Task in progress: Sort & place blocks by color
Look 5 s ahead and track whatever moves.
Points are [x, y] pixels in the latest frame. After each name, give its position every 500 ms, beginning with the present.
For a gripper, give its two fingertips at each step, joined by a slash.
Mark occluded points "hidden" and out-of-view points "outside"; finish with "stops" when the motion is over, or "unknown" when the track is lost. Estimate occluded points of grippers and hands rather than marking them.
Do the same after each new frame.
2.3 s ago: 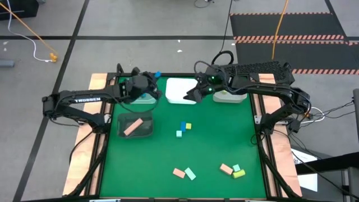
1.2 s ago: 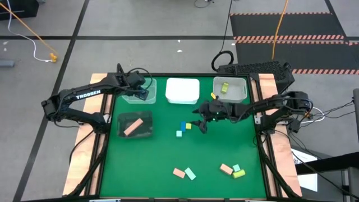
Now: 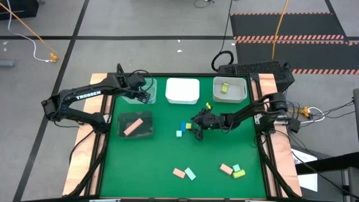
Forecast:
yellow cube: [188, 126] [189, 125] [191, 127] [203, 104] [220, 86] [225, 89] [225, 88] hidden hidden hidden hidden
robot's left gripper: [137, 92]/[143, 95] [137, 92]/[143, 95] [137, 92]/[143, 95] [137, 92]/[144, 95] [148, 87]/[154, 90] [166, 86]/[170, 89] [170, 102]/[172, 108] [172, 119]/[173, 126] [181, 131]/[182, 139] [183, 125]/[184, 133] [183, 119]/[185, 127]
robot's right gripper: [187, 129]/[190, 119] [187, 129]/[188, 124] [189, 129]/[190, 125] [201, 102]/[203, 98] [222, 86]/[225, 85] [225, 90]/[232, 89] [221, 91]/[231, 89] [220, 96]/[229, 97] [220, 107]/[229, 106] [224, 110]/[233, 110] [224, 108]/[231, 107]

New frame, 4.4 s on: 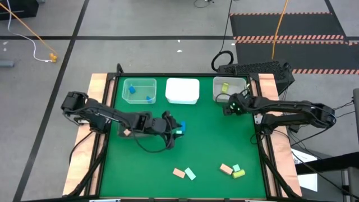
yellow cube: hidden hidden hidden [217, 105] hidden [223, 95] stops
robot's left gripper: [183, 126]/[184, 134] [183, 120]/[185, 128] [183, 118]/[185, 126] [180, 119]/[182, 127] [180, 119]/[181, 127] [179, 123]/[180, 131] [179, 131]/[180, 138] [180, 130]/[181, 138] [185, 129]/[185, 137] [185, 131]/[184, 139] [183, 132]/[183, 140]
robot's right gripper: [225, 110]/[234, 110] [224, 108]/[231, 107] [224, 110]/[227, 109] [216, 99]/[218, 99] [222, 90]/[226, 89] [221, 87]/[227, 86] [219, 85]/[225, 83] stops

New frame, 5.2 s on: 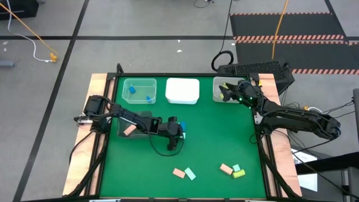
mint green cube: [183, 135] [186, 121] [181, 97] [175, 82] [174, 86] hidden hidden hidden hidden hidden hidden
robot's left gripper: [183, 133]/[183, 138] [187, 126]/[187, 131] [183, 92]/[185, 98] [171, 75]/[175, 78] [176, 87]/[179, 90] [175, 88]/[179, 91] [181, 93]/[186, 96] [182, 113]/[188, 117] [180, 122]/[185, 125] [186, 122]/[192, 126] [184, 123]/[191, 126]
robot's right gripper: [219, 85]/[225, 83] [219, 85]/[225, 84] [219, 84]/[225, 83] [221, 79]/[224, 77] [214, 86]/[219, 81] [214, 99]/[220, 92] [218, 117]/[223, 110] [218, 118]/[222, 110] [217, 118]/[222, 110] stops

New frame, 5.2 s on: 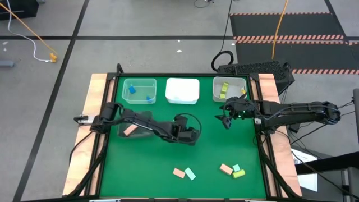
blue rectangular block: hidden hidden hidden [188, 117] [173, 105] [157, 94] [145, 85] hidden hidden [144, 95] [144, 95]
robot's left gripper: [184, 126]/[192, 128] [179, 125]/[189, 129] [181, 126]/[185, 128] [185, 117]/[189, 119] [168, 91]/[172, 94] [144, 82]/[148, 85] [141, 89]/[146, 90] [142, 89]/[147, 90] [163, 91]/[166, 94] [169, 110]/[171, 114] [170, 121]/[171, 126]

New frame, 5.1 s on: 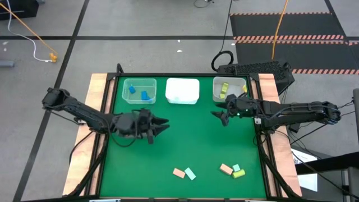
pink rectangular block: [226, 169] [226, 169] [226, 169] [226, 169] [226, 169] [226, 169] [226, 169] hidden hidden [197, 136] [190, 122]
robot's left gripper: [169, 121]/[170, 126] [168, 118]/[169, 123] [168, 117]/[169, 121] [168, 118]/[169, 122] [166, 126]/[168, 130] [163, 135]/[164, 140] [162, 140]/[163, 145] [162, 139]/[163, 144] [162, 136]/[163, 141] [167, 134]/[168, 139] [171, 119]/[173, 126]
robot's right gripper: [211, 112]/[215, 105] [209, 105]/[210, 102] [215, 135]/[217, 130] [224, 154]/[224, 146] [222, 169]/[223, 161] [221, 169]/[221, 158] [221, 169]/[224, 159] [222, 165]/[224, 161] [212, 154]/[214, 150] [185, 129]/[186, 125] [181, 116]/[182, 112]

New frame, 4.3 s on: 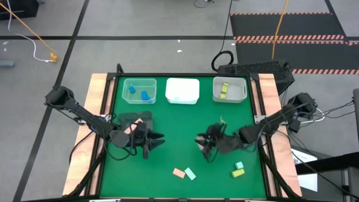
pink rectangular block: [201, 143] [194, 129] [187, 114] [185, 109] [185, 109] [185, 109] [184, 112] [164, 117] [141, 121] hidden hidden
robot's left gripper: [165, 136]/[165, 142] [169, 127]/[170, 133] [172, 112]/[176, 119] [183, 108]/[188, 115] [188, 108]/[190, 114] [189, 110]/[190, 113] [187, 114]/[189, 116] [163, 121]/[167, 123] [139, 126]/[143, 127] [136, 126]/[144, 128] [135, 126]/[144, 128]
robot's right gripper: [195, 139]/[197, 136] [182, 122]/[183, 119] [181, 109]/[182, 105] [182, 103]/[183, 100] [182, 103]/[183, 100] [181, 107]/[182, 102] [192, 107]/[195, 100] [216, 120]/[221, 116] [215, 132]/[219, 130] [222, 149]/[225, 146] [237, 165]/[244, 163]

